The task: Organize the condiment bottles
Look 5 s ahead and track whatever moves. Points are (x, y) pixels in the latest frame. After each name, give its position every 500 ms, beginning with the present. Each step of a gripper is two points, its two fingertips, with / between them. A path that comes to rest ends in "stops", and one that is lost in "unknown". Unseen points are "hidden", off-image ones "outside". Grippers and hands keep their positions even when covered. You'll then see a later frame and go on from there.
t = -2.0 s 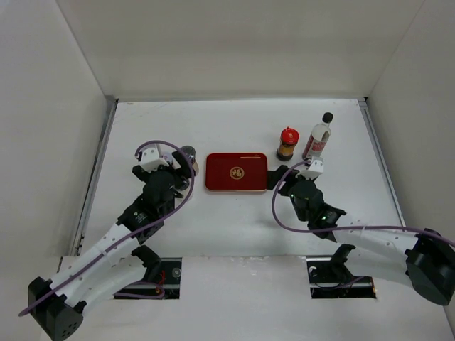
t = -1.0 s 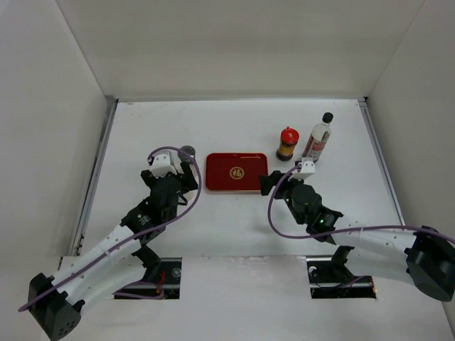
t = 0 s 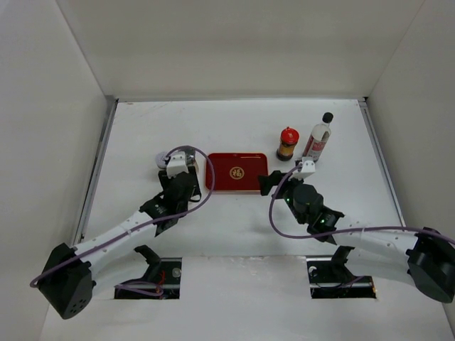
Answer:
small white bottle with black cap: hidden (224, 167) (254, 156) (259, 155) stops
spice jar with white lid: (166, 164) (166, 164) (166, 164) (166, 164) (166, 164) hidden hidden hidden (212, 169) (237, 160) (237, 158)
robot's left gripper: (176, 180)/(192, 178) (216, 154)/(232, 154) (247, 145)/(262, 146) (248, 143)/(270, 146) (201, 138)/(225, 135) (147, 166)/(169, 154) (155, 162)/(174, 151) (152, 170)/(166, 162) (208, 156)/(225, 155) (230, 151)/(246, 150) (228, 146)/(249, 145)
robot's right gripper: (259, 175)/(278, 174) (284, 168)/(290, 169) (287, 166)/(301, 170) (288, 166)/(302, 170) (293, 168)/(295, 169) (276, 173)/(292, 176) (268, 175)/(284, 176) (268, 175)/(284, 176) (272, 171)/(287, 173) stops

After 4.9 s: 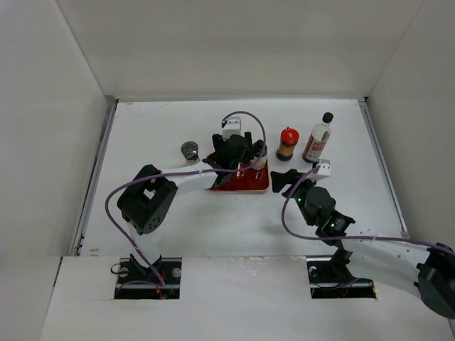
glass shaker with grey lid: (191, 158) (191, 158) (191, 158) (191, 158) (208, 152) (215, 155) stops
robot's left gripper: (228, 148)/(248, 147) (209, 140)/(231, 137) (175, 149)/(197, 142) (183, 151)/(198, 147) (201, 145)/(218, 144) (210, 149)/(226, 149) (209, 148)/(225, 148) (204, 149)/(227, 147) (179, 150)/(204, 143) (170, 171)/(193, 163) (173, 170)/(196, 162)
robot's right gripper: (272, 172)/(287, 173) (272, 172)/(287, 173) (269, 174)/(286, 175) (267, 175)/(284, 176) (267, 175)/(284, 176) (267, 174)/(284, 175) (267, 173)/(285, 175) (267, 173)/(286, 175) (277, 158)/(280, 159) (277, 135)/(300, 139) (280, 136)/(303, 140)

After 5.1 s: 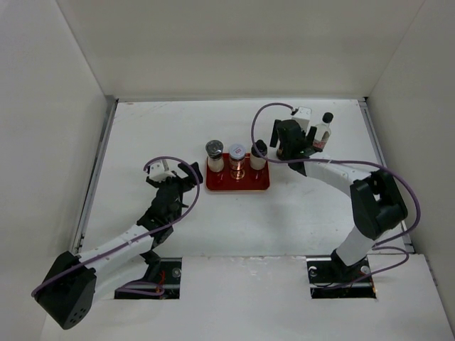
sauce jar with red lid: (287, 143) (287, 143) (262, 138) (231, 167) (227, 172) stops
tall clear bottle with red label: (318, 139) (318, 139) (318, 139) (318, 139) (318, 139) (318, 139) (318, 139) (318, 139) (316, 140) (292, 148) (252, 162)
robot's left gripper: (173, 170)/(196, 162) (173, 172)/(196, 164) (164, 173)/(185, 163) stops
robot's right gripper: (280, 137)/(303, 141) (283, 138)/(300, 141) (248, 133)/(269, 130) (221, 167)/(239, 160) (218, 169)/(235, 163) (232, 146)/(250, 142) (320, 99)/(346, 108) (318, 113)/(340, 119) (324, 119)/(333, 121) (293, 121)/(303, 122) (249, 137)/(258, 135)

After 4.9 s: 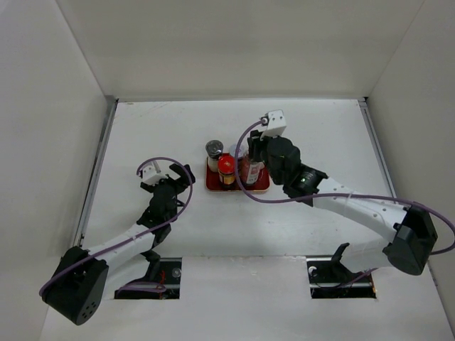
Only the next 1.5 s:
robot's right gripper: (249, 137)/(259, 135) (245, 144)/(264, 140) (275, 140)/(300, 141) (290, 163)/(312, 171)

